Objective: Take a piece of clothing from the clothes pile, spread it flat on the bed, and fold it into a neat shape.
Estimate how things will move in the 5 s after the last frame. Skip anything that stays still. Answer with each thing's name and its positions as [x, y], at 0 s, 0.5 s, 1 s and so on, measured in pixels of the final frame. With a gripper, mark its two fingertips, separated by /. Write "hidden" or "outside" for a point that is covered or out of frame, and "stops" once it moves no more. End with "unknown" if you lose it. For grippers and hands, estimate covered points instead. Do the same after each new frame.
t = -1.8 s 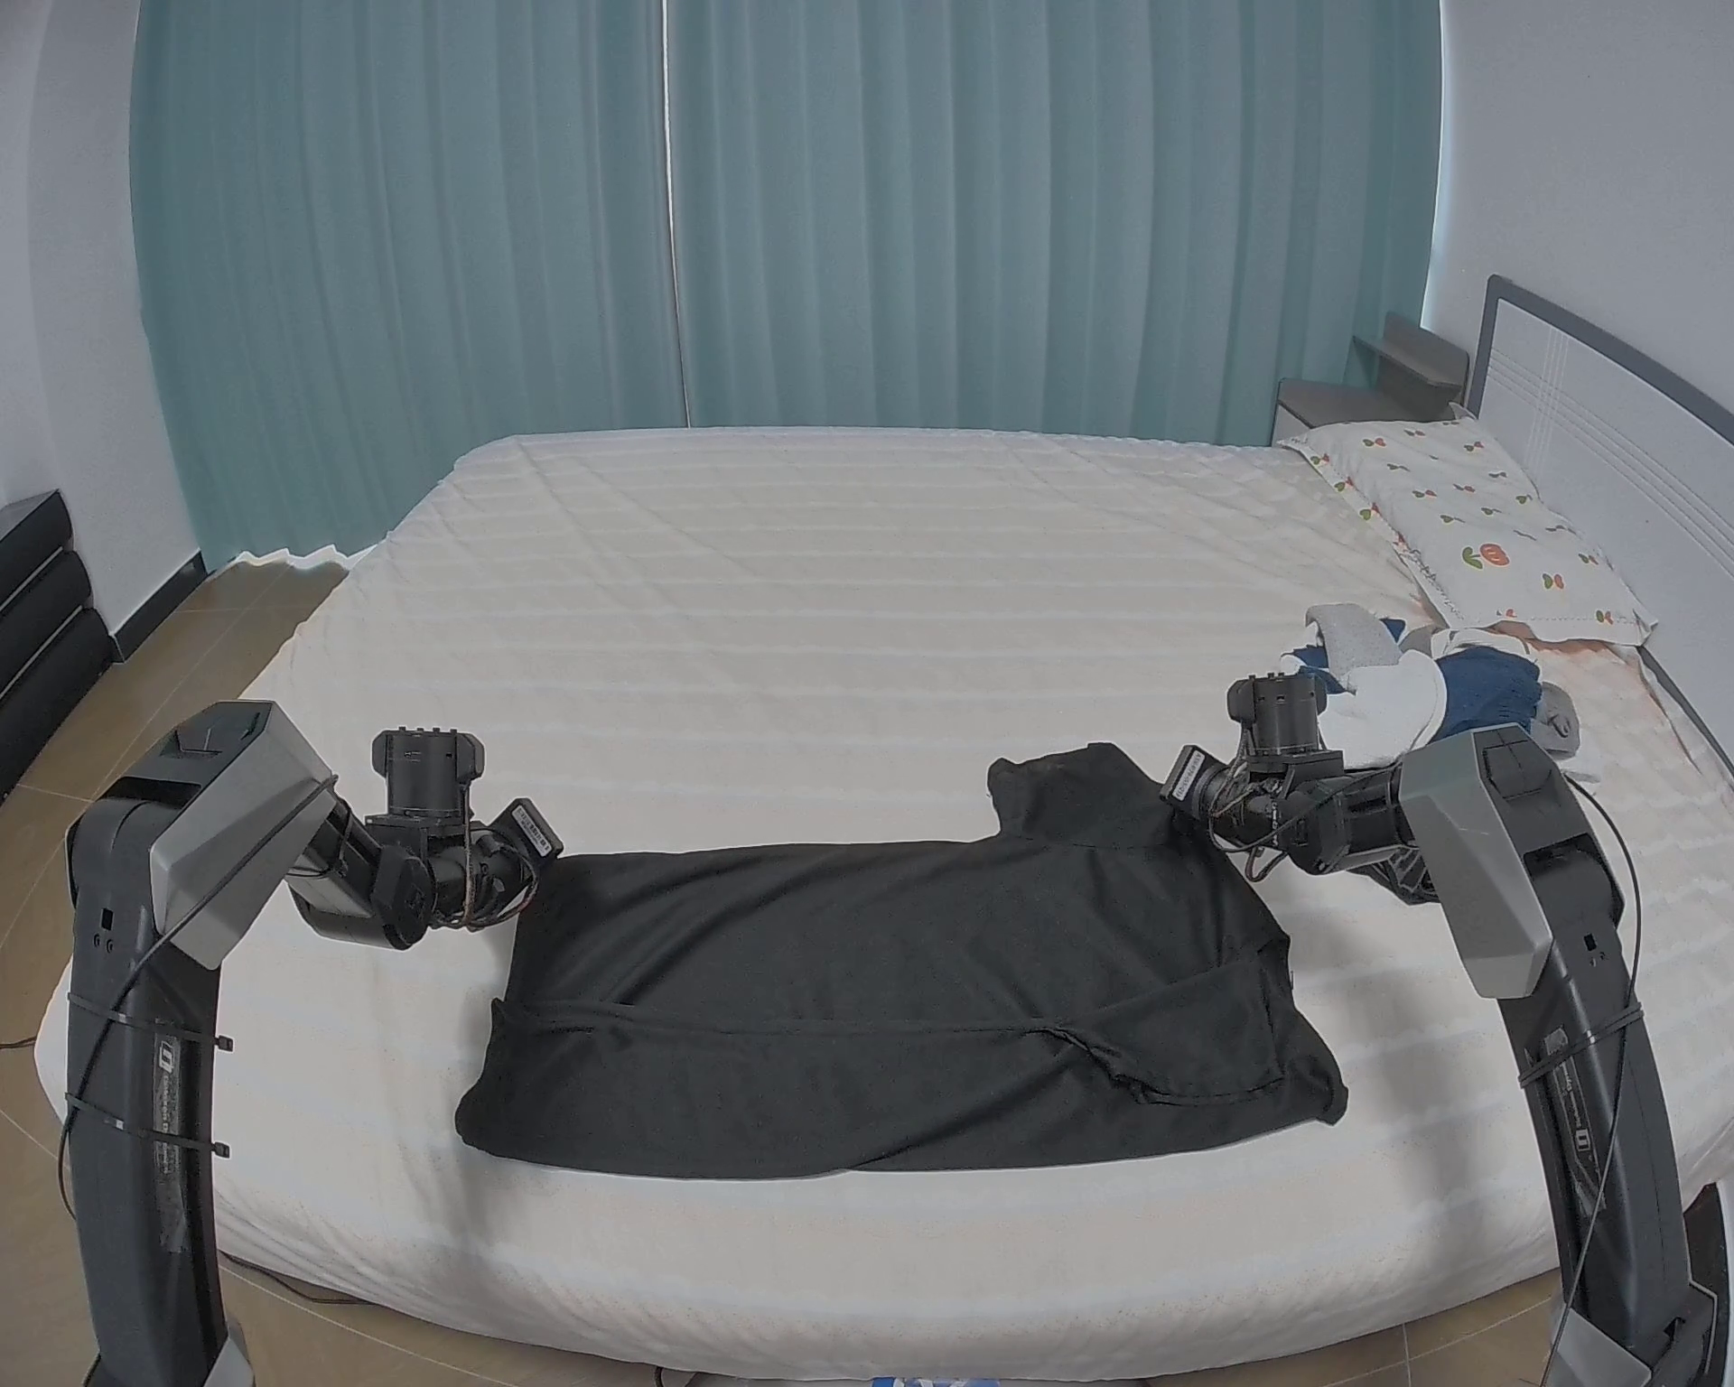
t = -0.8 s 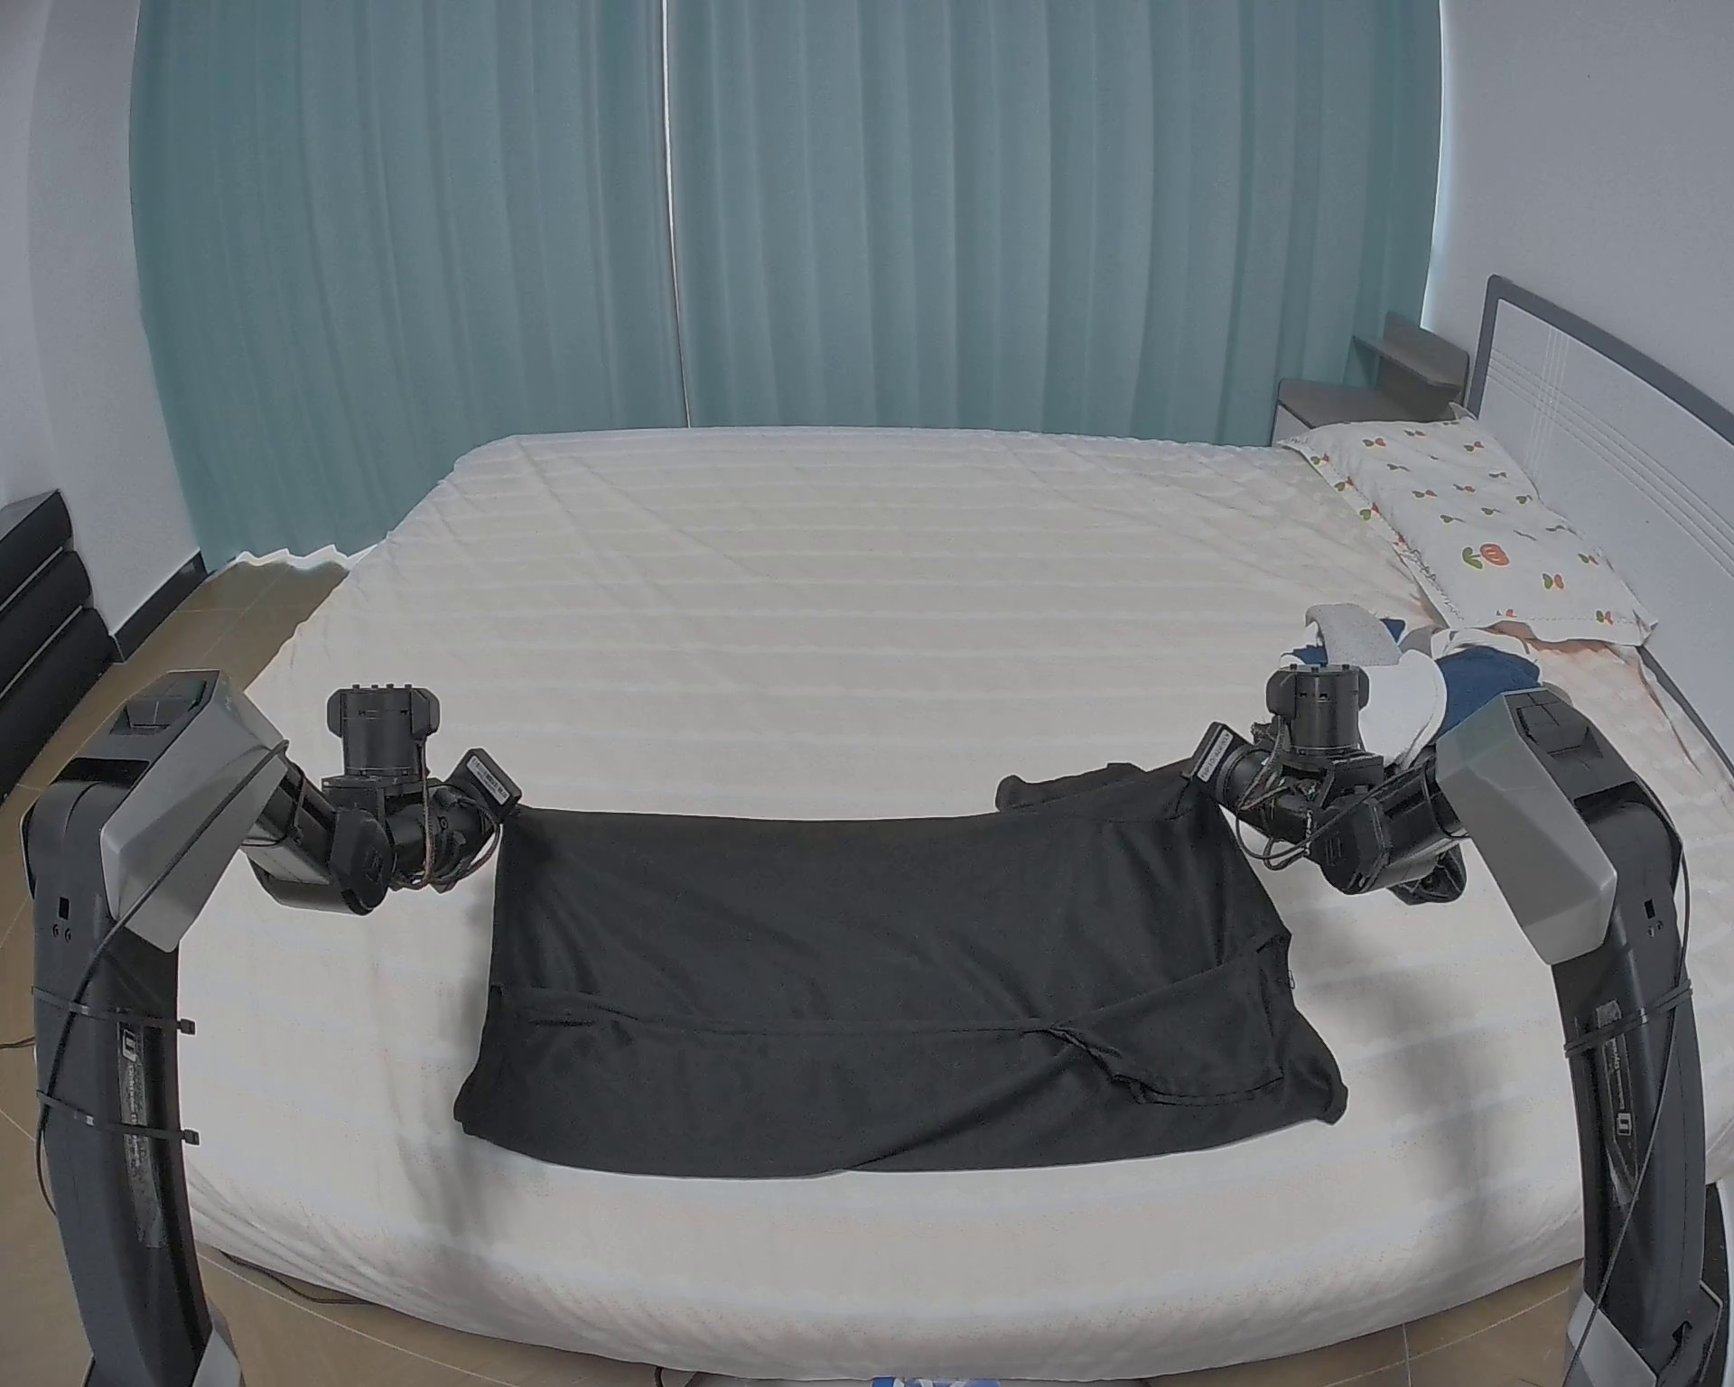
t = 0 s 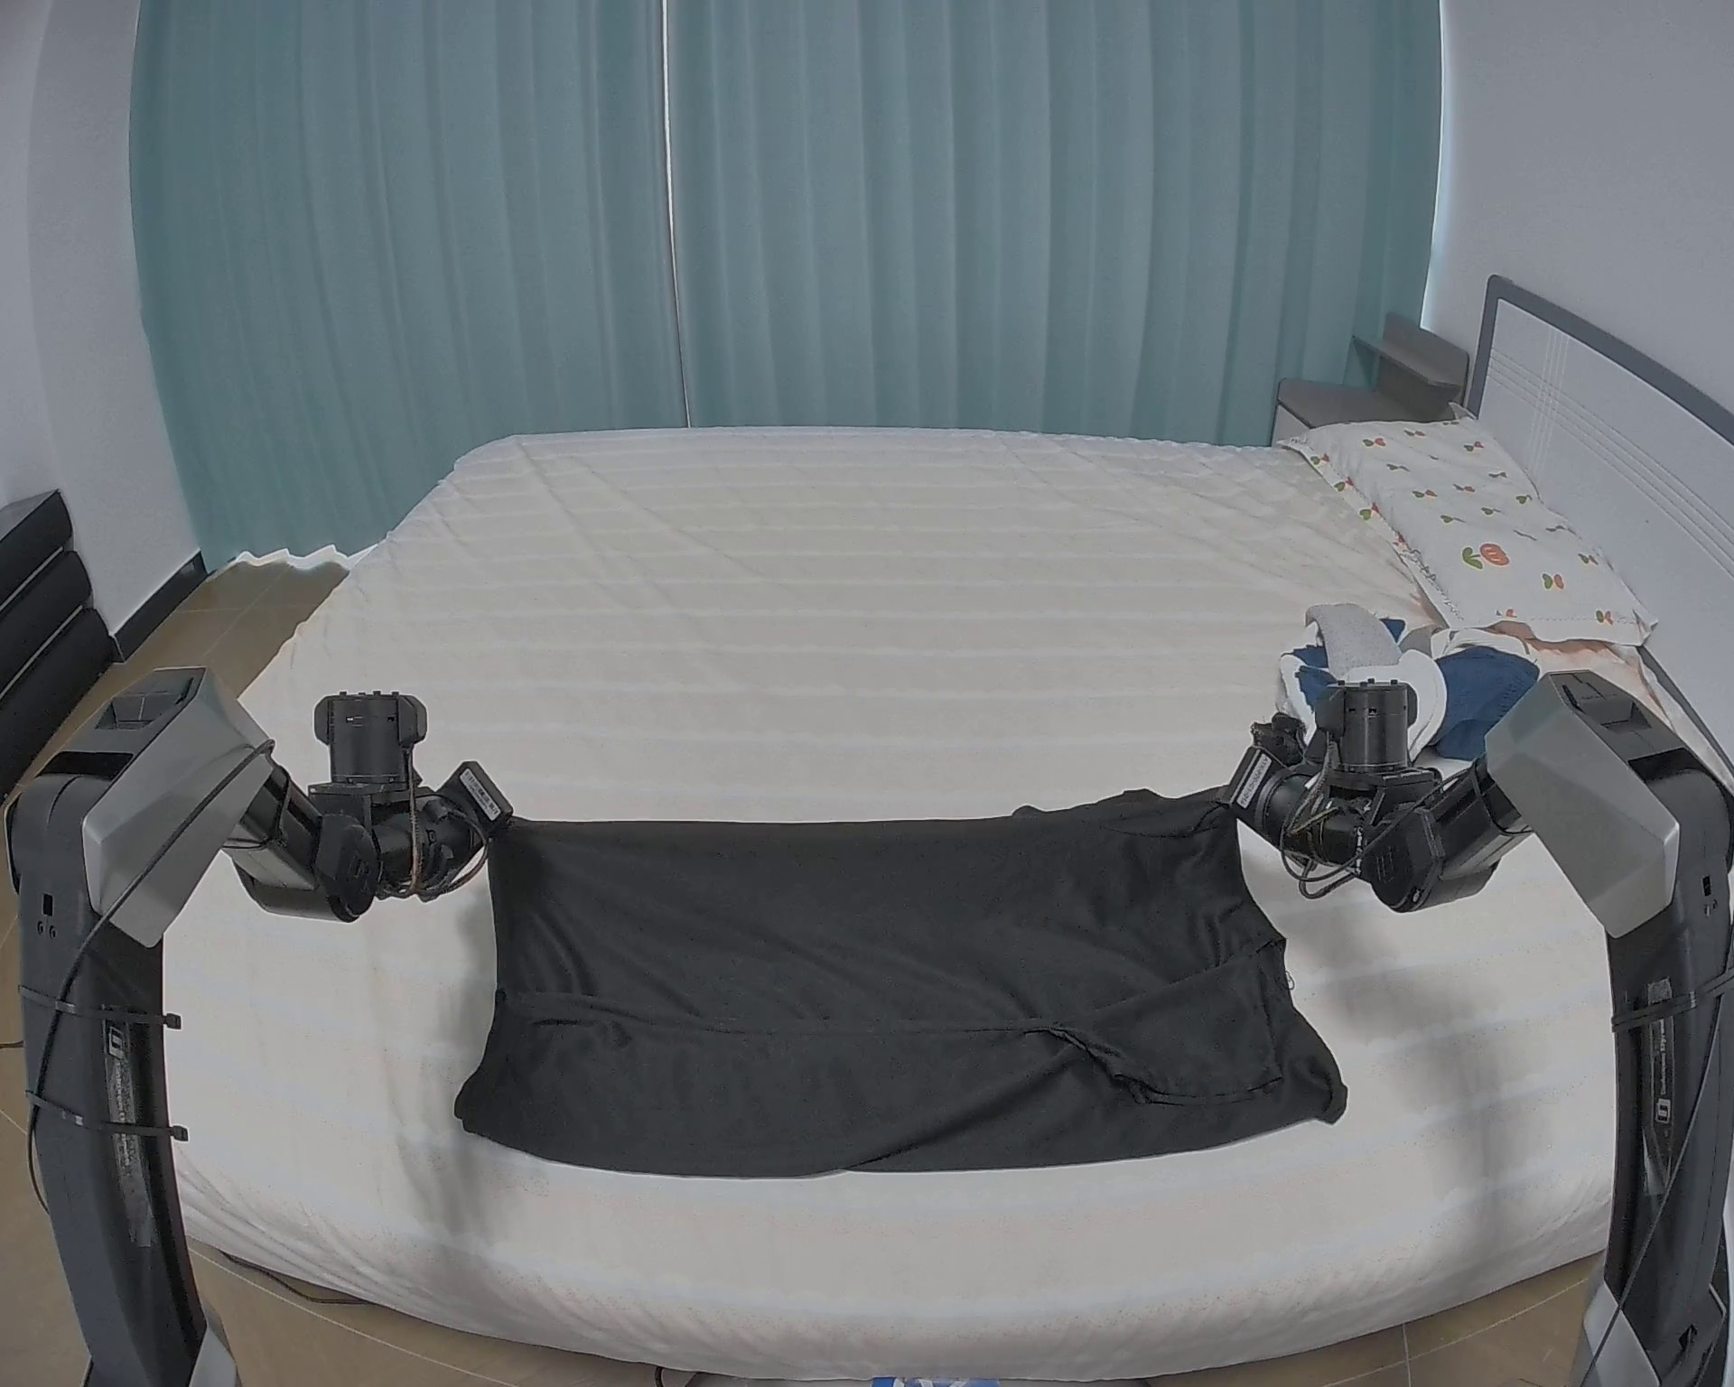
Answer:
black T-shirt: [897, 986] [900, 983] [900, 997] [905, 1016] [909, 1031] stops
robot's left gripper: [498, 822]/[502, 818] [504, 815]/[507, 811] [504, 837]/[508, 833] [497, 870]/[501, 867] [489, 924]/[494, 922] [488, 981]/[493, 980] [493, 1010]/[508, 1007] [433, 1010]/[525, 976] [466, 945]/[541, 879] [490, 963]/[564, 899] [526, 946]/[540, 934]
robot's right gripper: [1230, 785]/[1234, 788] [1222, 768]/[1226, 771] [1229, 796]/[1233, 799] [1242, 835]/[1246, 838] [1266, 888]/[1270, 891] [1275, 943]/[1280, 945] [1271, 963]/[1278, 965] [1266, 900]/[1337, 942] [1268, 843]/[1326, 911] [1254, 858]/[1305, 931] [1250, 864]/[1302, 937]

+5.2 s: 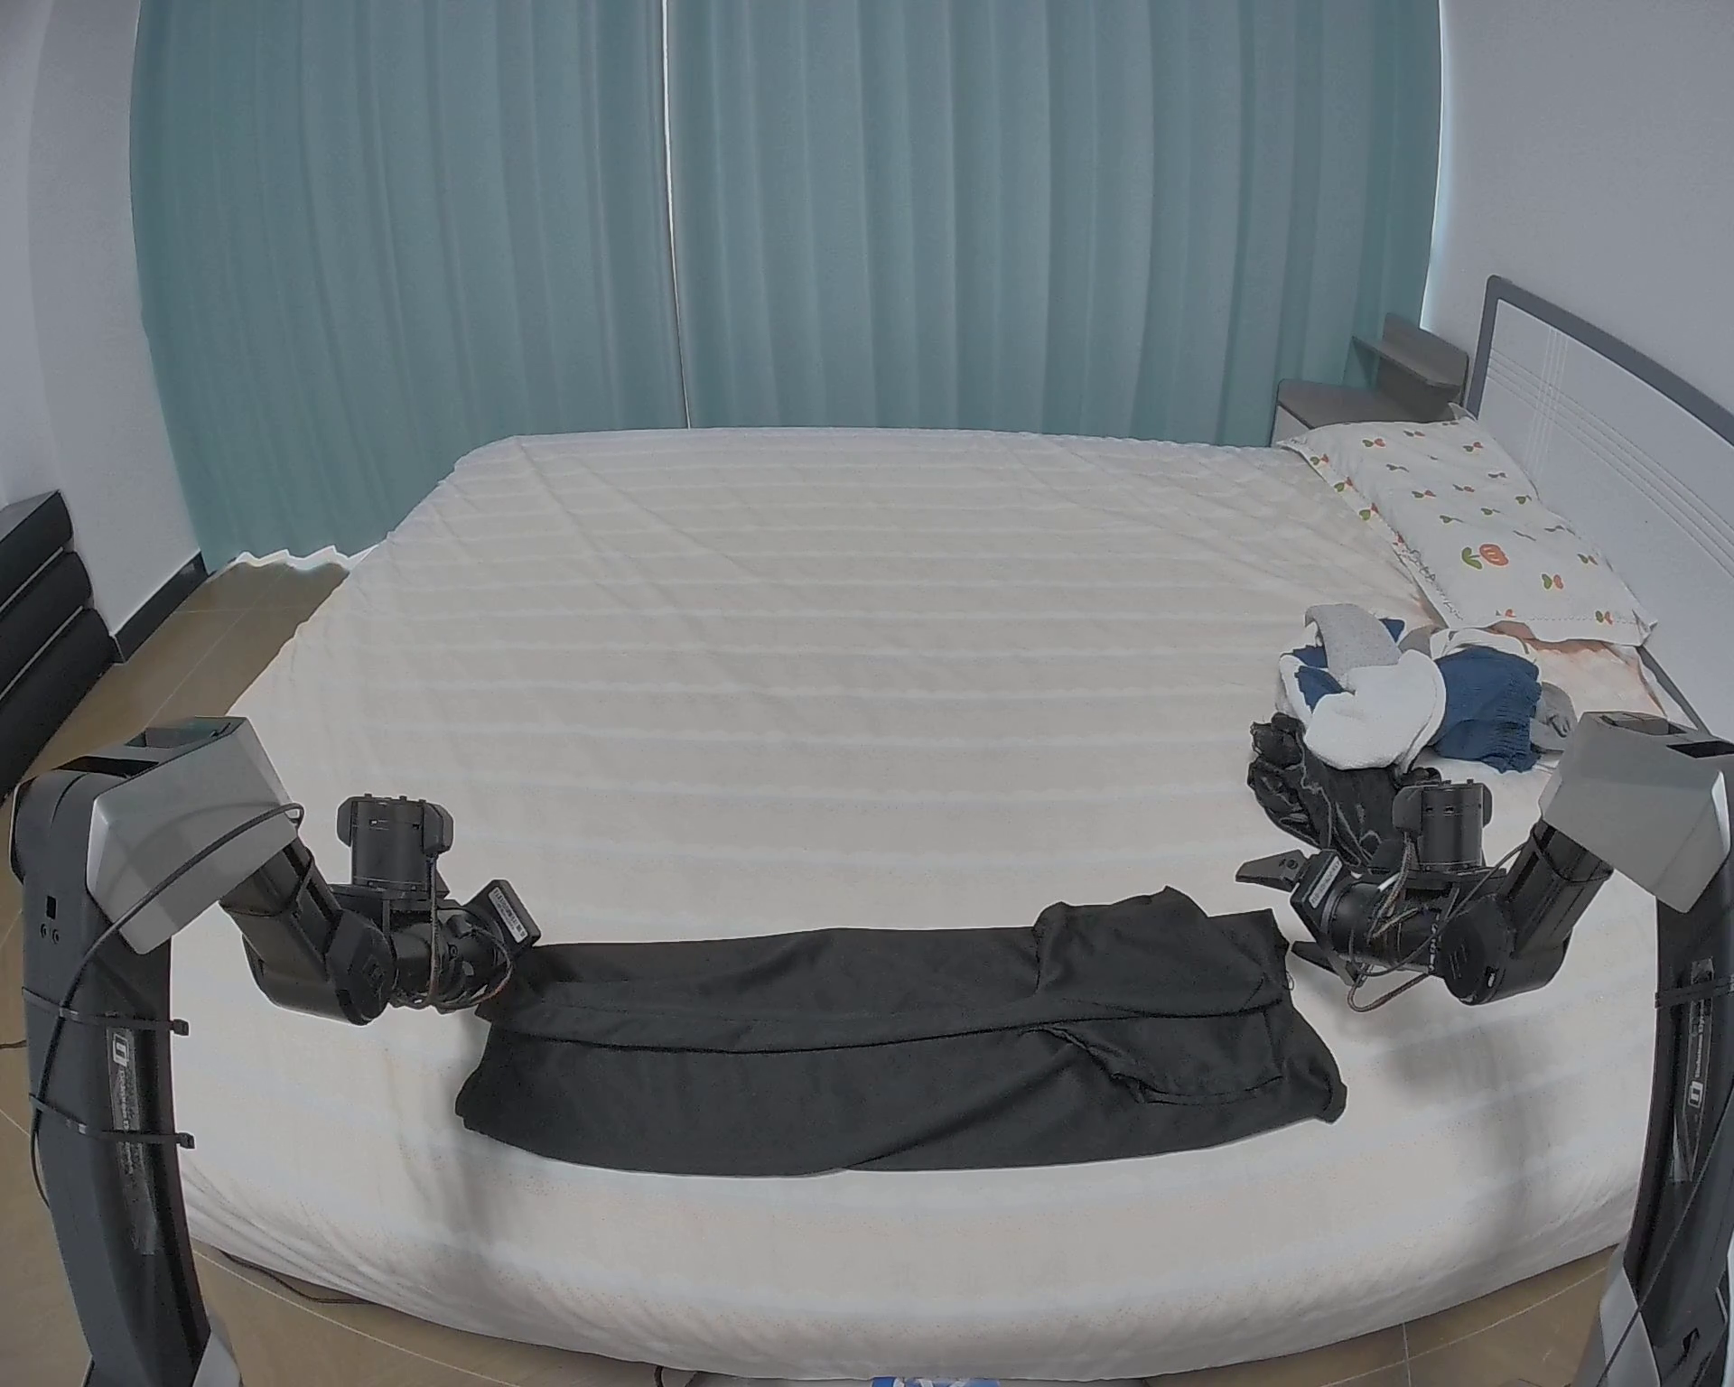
black T-shirt: [913, 1043] [913, 1043] [910, 1040] [908, 1035] [908, 1037] [908, 1037] [908, 1016] [910, 981] stops
robot's left gripper: [526, 941]/[531, 937] [521, 939]/[526, 934] [514, 930]/[519, 926] [509, 925]/[514, 920] [506, 932]/[518, 919] [463, 962]/[528, 885] [454, 1039]/[512, 946] [464, 1054]/[535, 967] [479, 1061]/[560, 984] [504, 1033]/[509, 1029] [501, 1041]/[506, 1037]
robot's right gripper: [1244, 864]/[1297, 936] [1219, 872]/[1272, 939] [1260, 891]/[1263, 895] [1278, 874]/[1281, 878] [1270, 866]/[1284, 888] [1275, 864]/[1323, 945] [1306, 913]/[1347, 1011] [1306, 933]/[1349, 1030] [1280, 977]/[1333, 1068] [1236, 1003]/[1299, 1087] [1214, 981]/[1262, 1040]

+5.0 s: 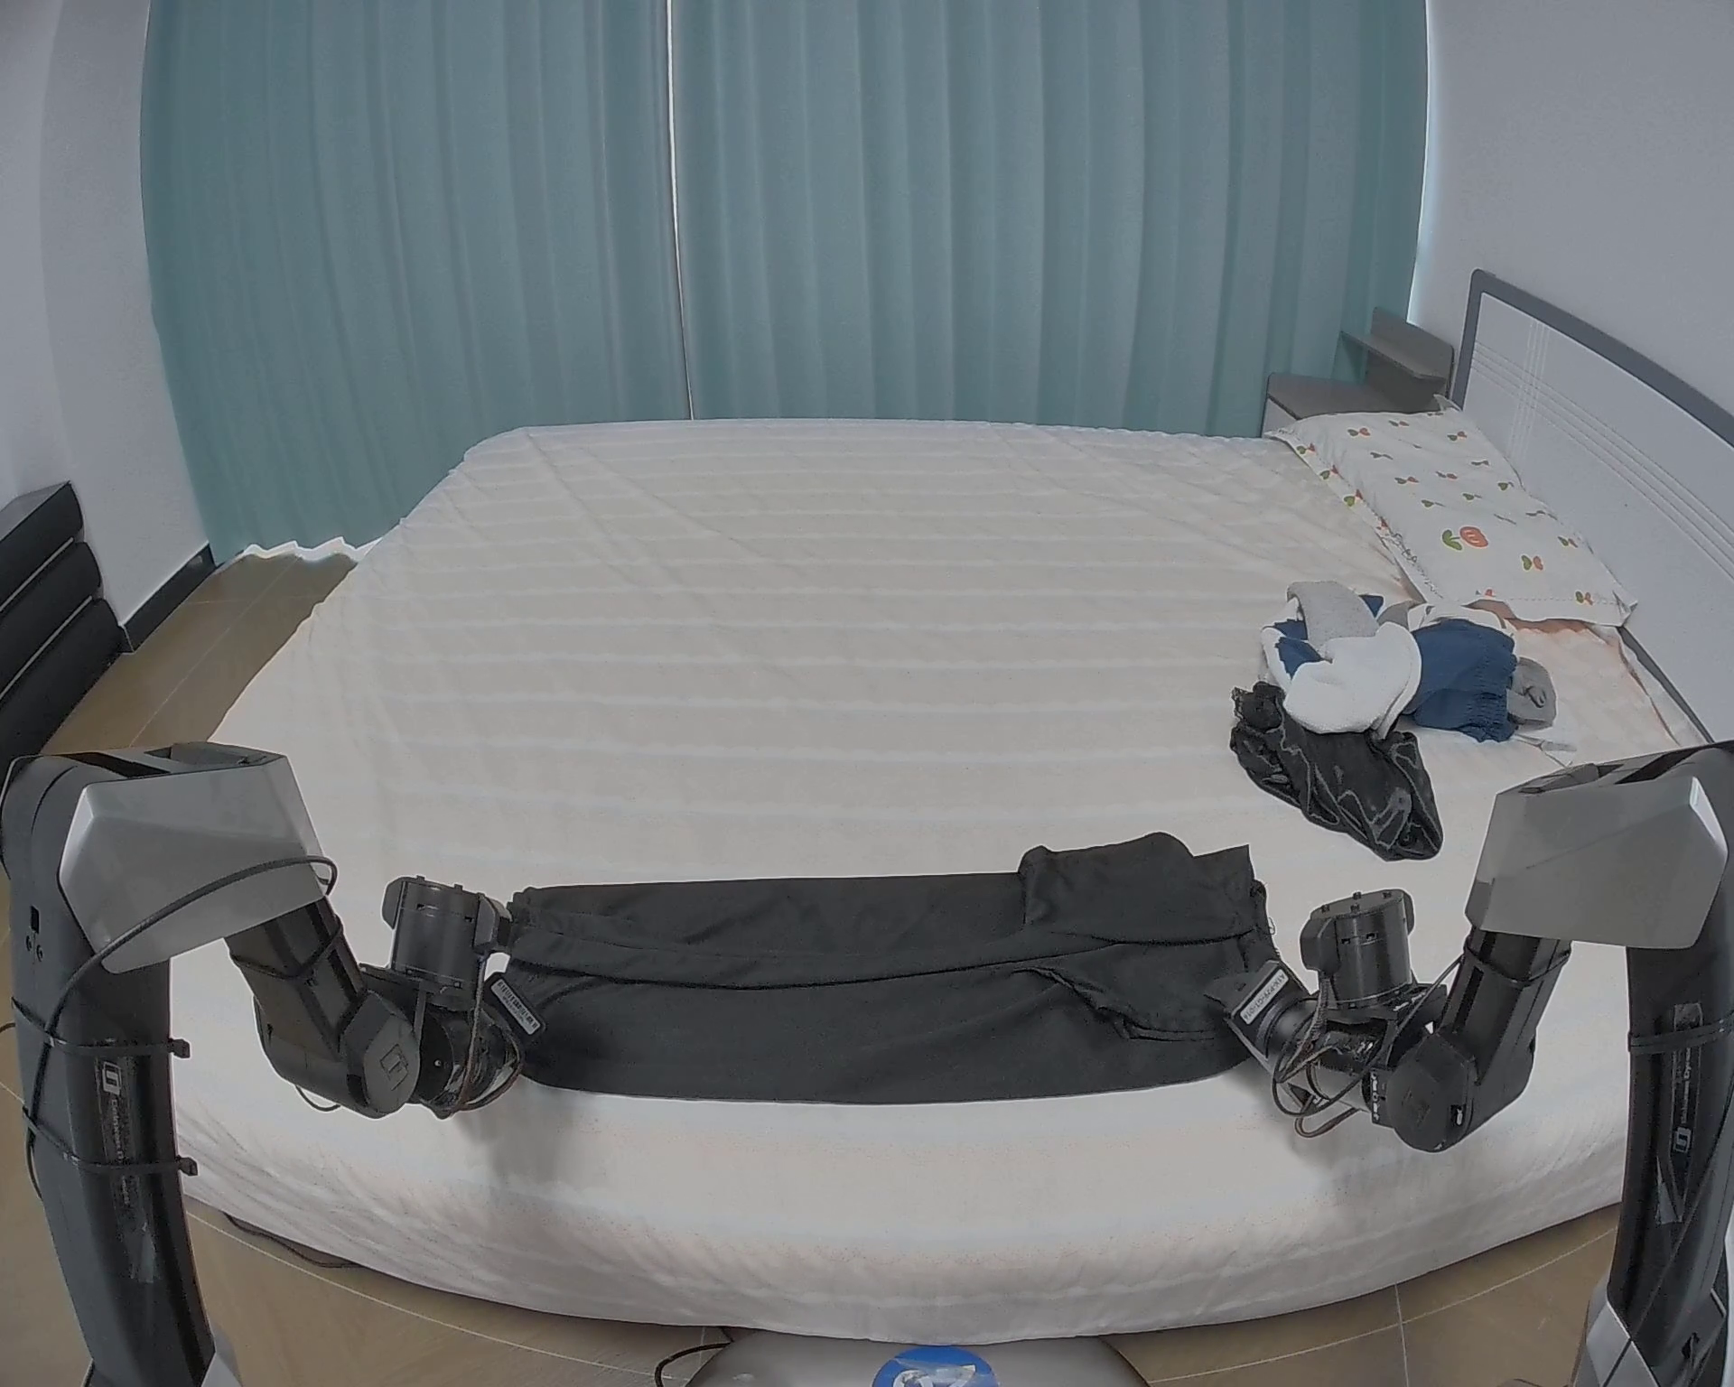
black T-shirt: [908, 981] [905, 981] [902, 1008] [905, 1027] stops
robot's left gripper: [501, 1041]/[506, 1037] [485, 1039]/[490, 1034] [468, 1069]/[473, 1065] [447, 1101]/[494, 1070] [400, 1053]/[485, 976] [457, 996]/[530, 908] [500, 987]/[542, 941] [495, 961]/[499, 957] stops
robot's right gripper: [1214, 981]/[1262, 1040] [1251, 1024]/[1255, 1029] [1272, 1068]/[1277, 1072] [1238, 1082]/[1298, 1123] [1279, 1010]/[1362, 1074] [1311, 973]/[1386, 1043] [1296, 973]/[1372, 1043] [1231, 935]/[1309, 1007] [1191, 936]/[1264, 1017] [1202, 951]/[1229, 980] [1233, 921]/[1236, 926]

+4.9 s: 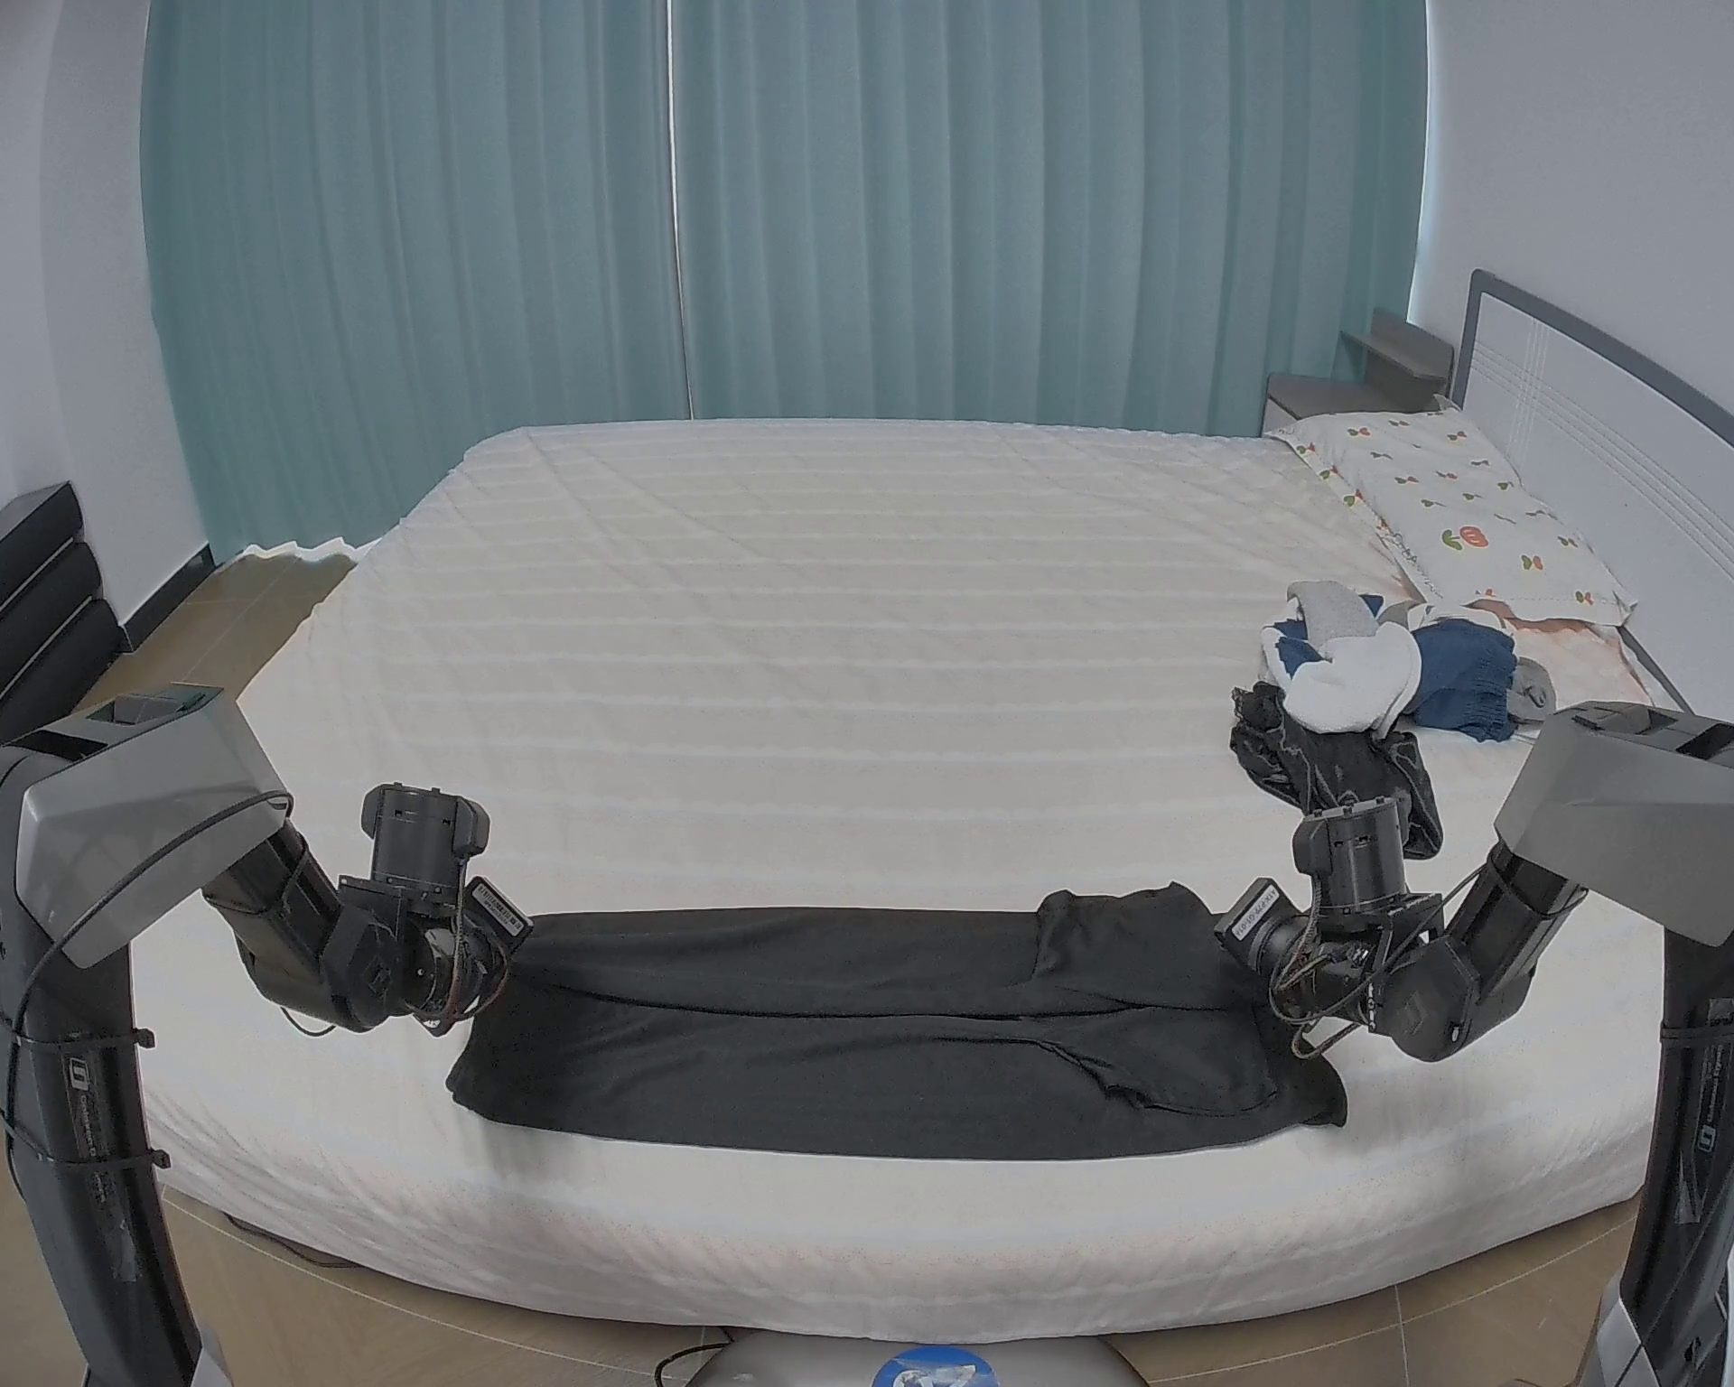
robot's left gripper: [490, 953]/[495, 948] [485, 969]/[505, 944] [464, 994]/[533, 910] [493, 973]/[497, 968] [488, 938]/[492, 933] [488, 924]/[492, 919] [489, 920]/[493, 915] [489, 916]/[493, 911] [490, 882]/[494, 877] [493, 823]/[496, 818] [494, 926]/[498, 922]
robot's right gripper: [1230, 933]/[1233, 937] [1232, 916]/[1235, 920] [1228, 921]/[1232, 926] [1230, 932]/[1234, 937] [1232, 953]/[1236, 958] [1225, 959]/[1242, 980] [1189, 916]/[1253, 997] [1226, 954]/[1233, 963] [1249, 888]/[1252, 893] [1248, 801]/[1252, 806] [1259, 912]/[1263, 916]

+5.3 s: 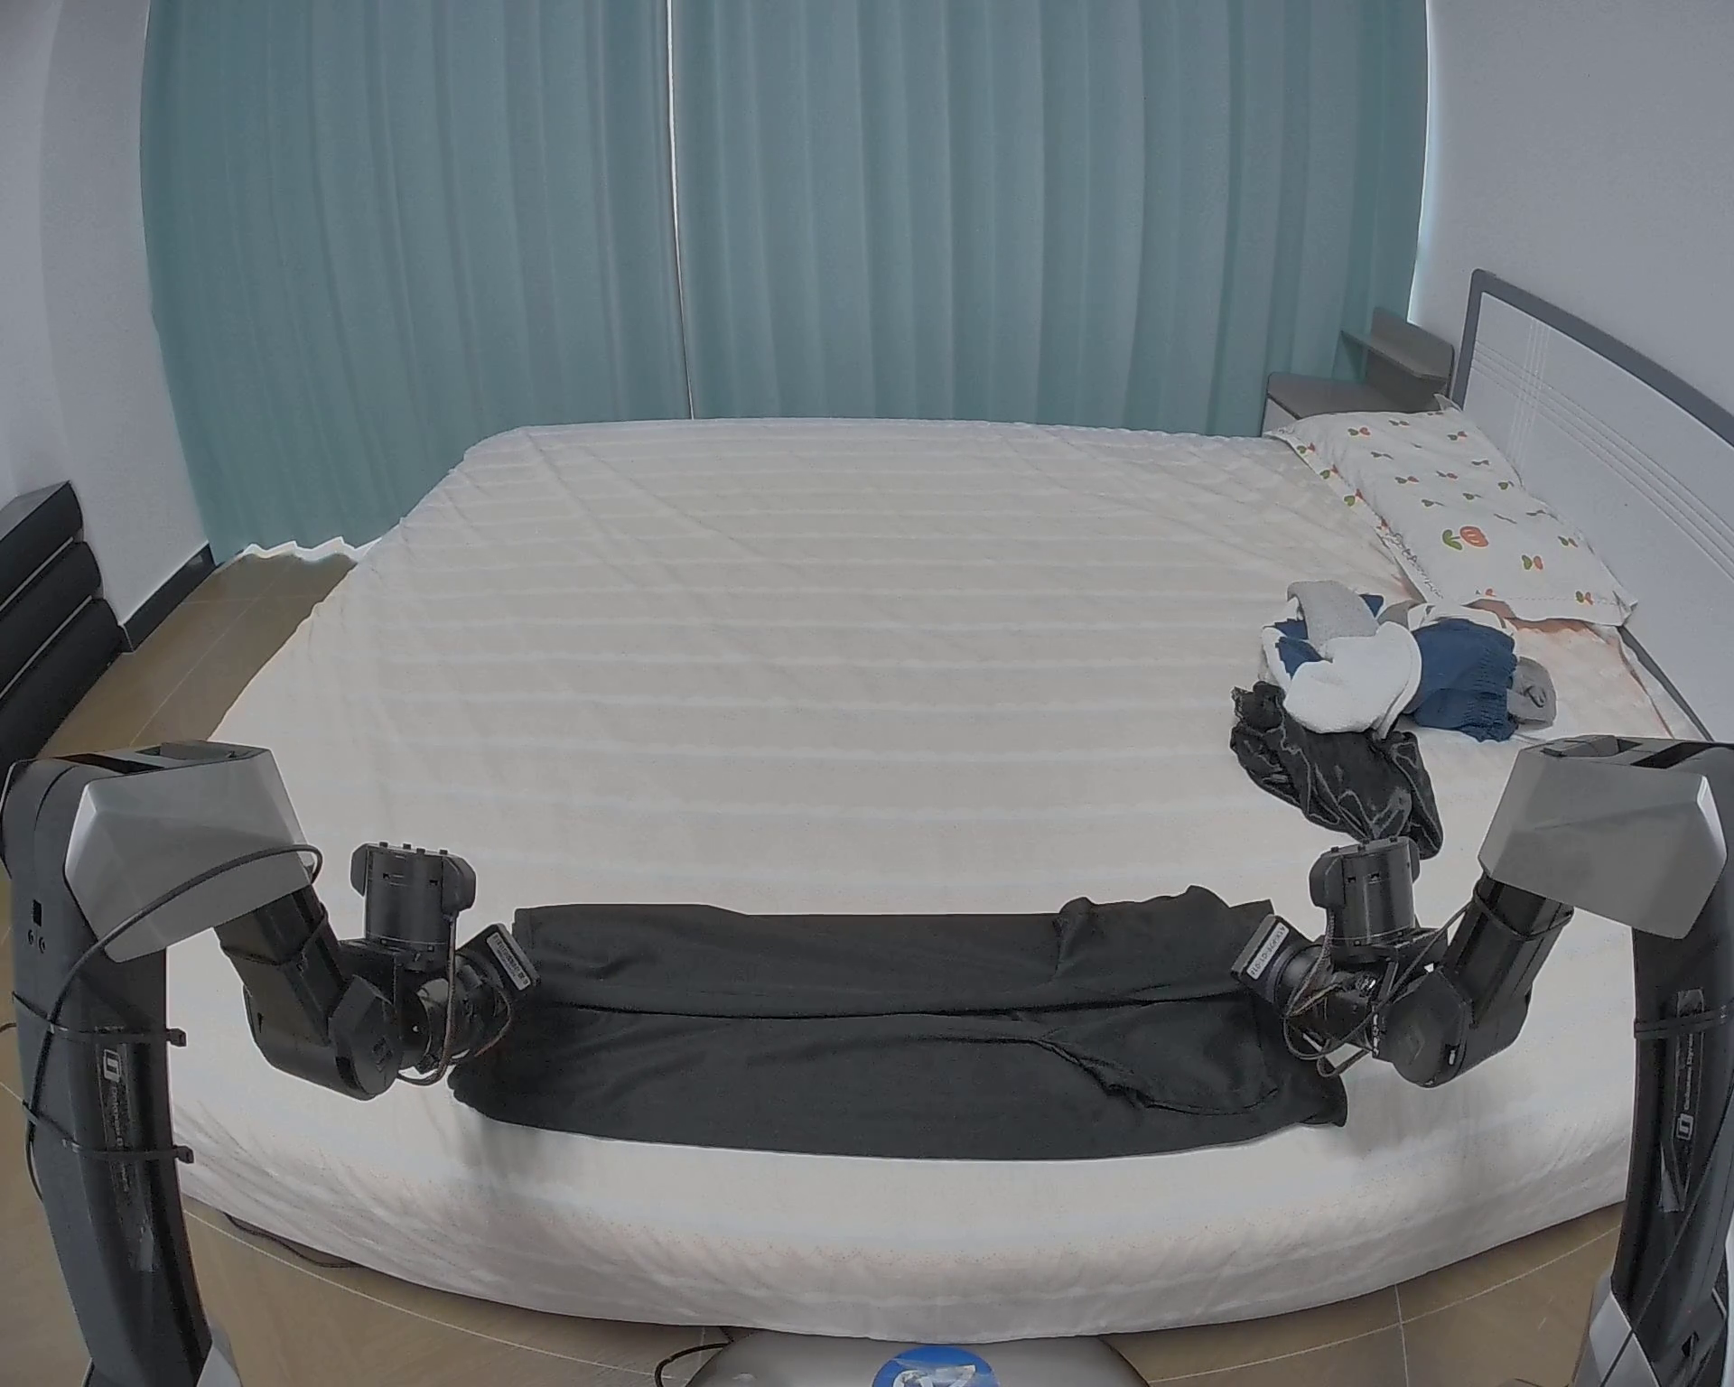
robot's left gripper: [500, 977]/[504, 973] [465, 1032]/[545, 977] [432, 958]/[505, 883] [503, 926]/[575, 859] [541, 912]/[548, 907] [533, 905]/[538, 901] [532, 905]/[536, 901] [513, 922]/[560, 879] [503, 925]/[572, 858] [519, 887]/[523, 884] [509, 882]/[514, 876]
robot's right gripper: [1256, 958]/[1260, 962] [1234, 950]/[1283, 991] [1275, 871]/[1341, 946] [1248, 869]/[1310, 942] [1248, 865]/[1308, 937] [1255, 878]/[1278, 904] [1292, 877]/[1295, 881] stops

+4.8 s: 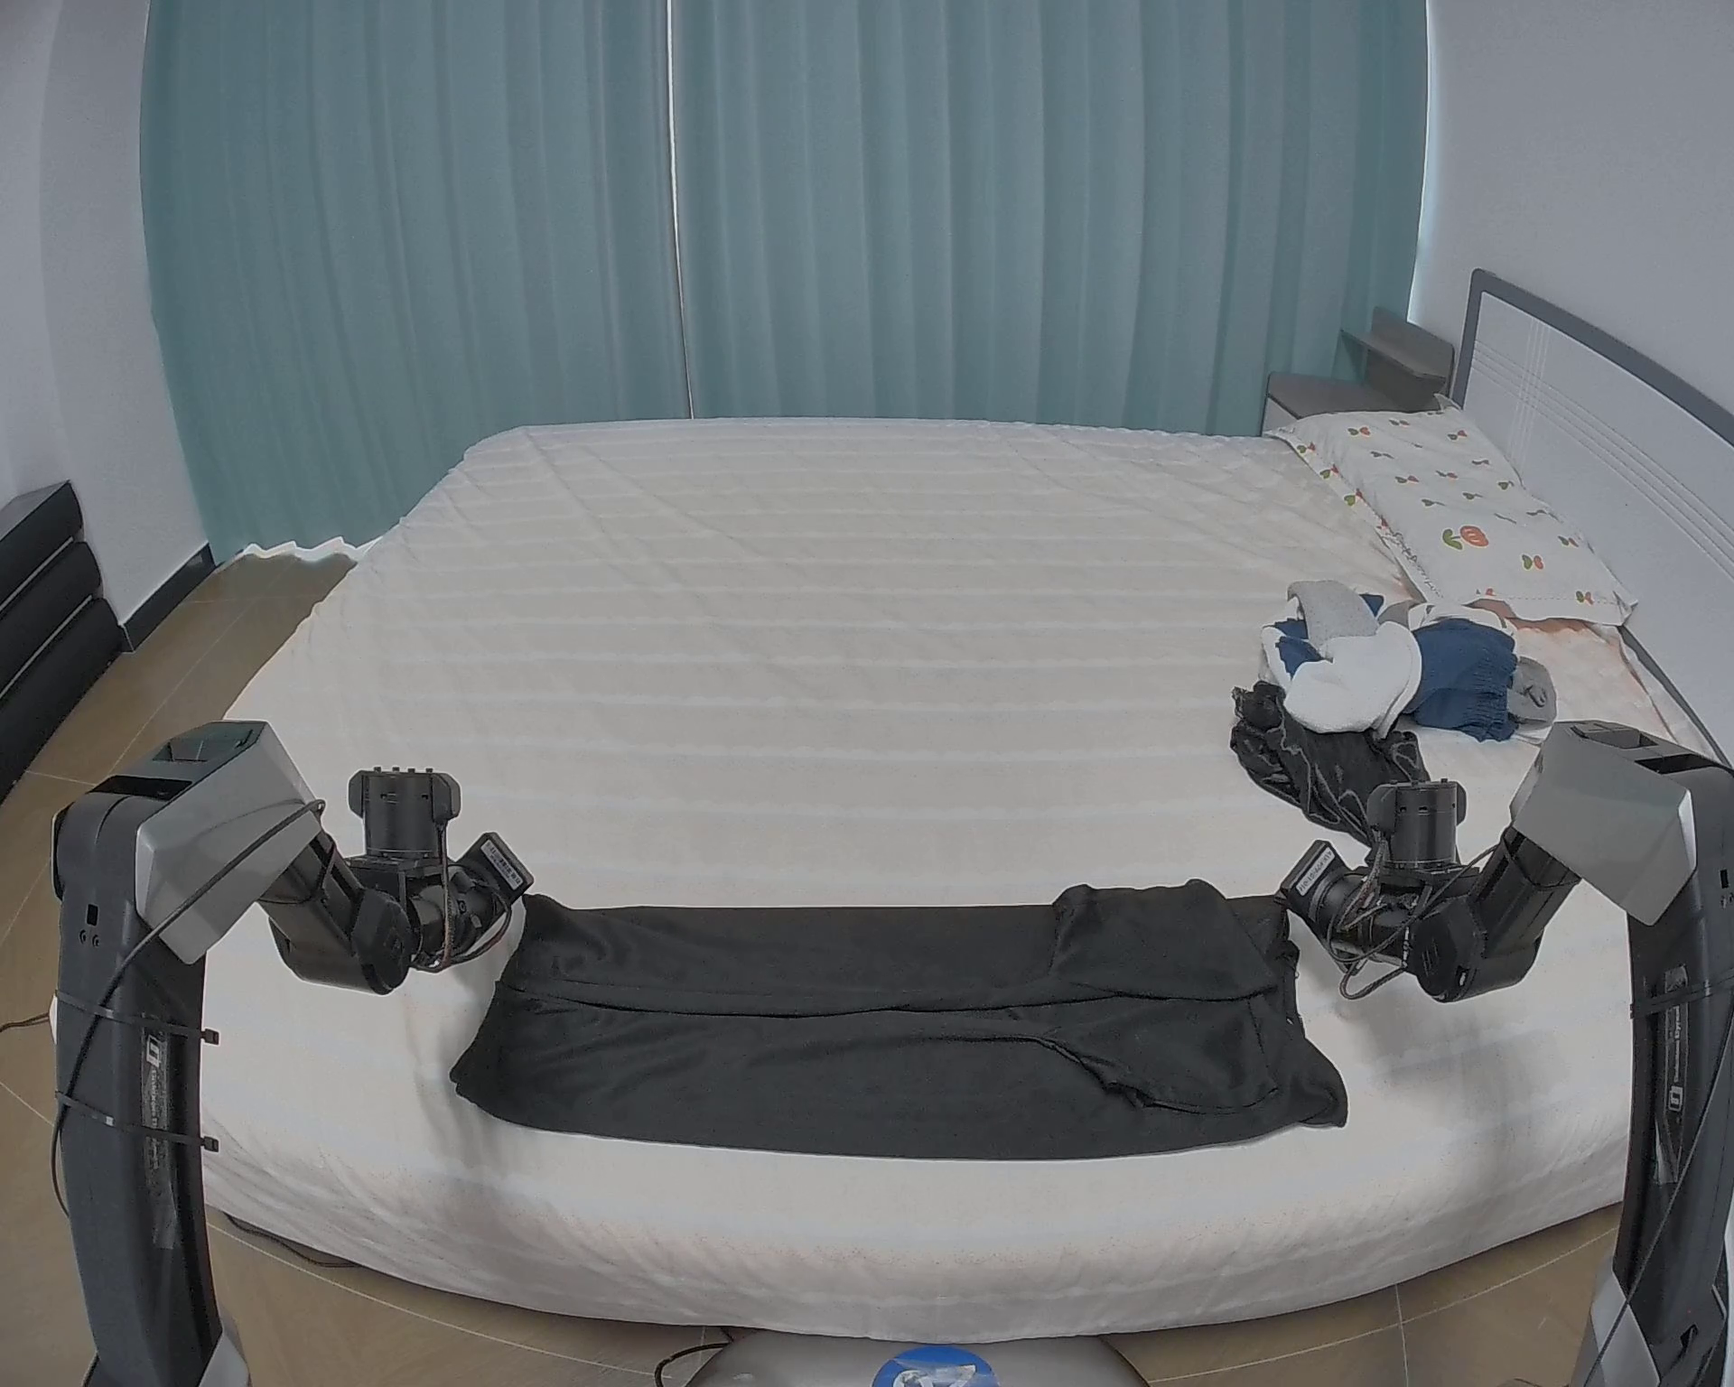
robot's left gripper: [510, 888]/[514, 884] [495, 906]/[554, 833] [516, 916]/[590, 855] [521, 893]/[526, 889] [499, 918]/[547, 880] [482, 918]/[548, 842] [482, 946]/[570, 911] [503, 974]/[595, 950] [544, 984]/[580, 976] [535, 968]/[543, 966] [512, 948]/[521, 946]
robot's right gripper: [1287, 885]/[1290, 889] [1286, 881]/[1289, 885] [1281, 882]/[1284, 886] [1282, 882]/[1285, 886] [1278, 876]/[1290, 892] [1285, 879]/[1342, 954] [1290, 938]/[1342, 1017] [1285, 955]/[1336, 1035] stops

